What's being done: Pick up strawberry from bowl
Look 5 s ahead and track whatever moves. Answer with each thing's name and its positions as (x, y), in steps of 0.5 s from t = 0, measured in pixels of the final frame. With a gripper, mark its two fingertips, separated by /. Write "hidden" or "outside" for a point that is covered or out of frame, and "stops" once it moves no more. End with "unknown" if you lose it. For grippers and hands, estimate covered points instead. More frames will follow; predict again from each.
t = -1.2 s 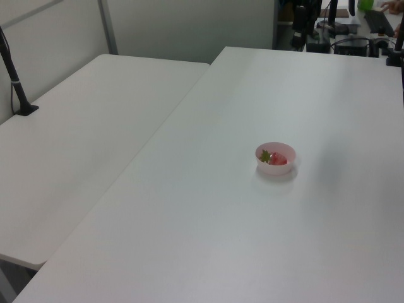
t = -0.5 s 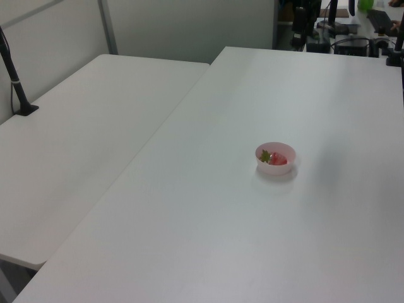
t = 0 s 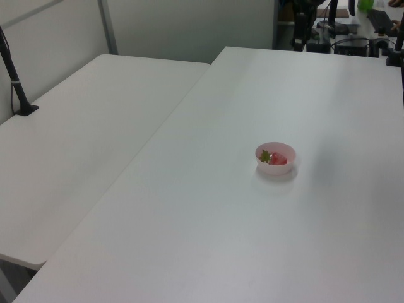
red strawberry with green leaves: (274, 158) (274, 158) (274, 158) (274, 158) (274, 159) (278, 161) (286, 161) stops
gripper: (306, 41)/(299, 52) (295, 74)/(295, 87) (280, 119)/(281, 134) (272, 143)/(272, 158) (272, 152)/(271, 168) (272, 161)/(271, 168) (271, 160)/(269, 166) (280, 147)/(275, 164) (285, 154)/(274, 171) (288, 160)/(280, 174) (287, 164)/(282, 172)

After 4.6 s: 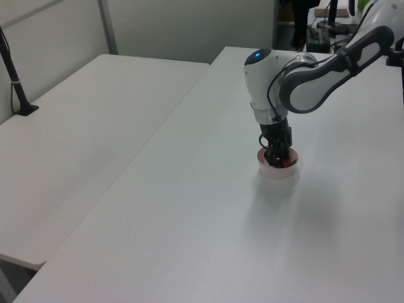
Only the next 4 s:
red strawberry with green leaves: (285, 163) (285, 162) (285, 153) (300, 124) (323, 118) (333, 122) (333, 129) stops
gripper: (288, 163)/(282, 173) (287, 164)/(282, 172) (283, 153)/(278, 161) (297, 127)/(292, 135) (325, 115)/(323, 123) (332, 123)/(331, 131) (328, 110)/(324, 129) (322, 76)/(314, 92) (322, 39)/(312, 52)

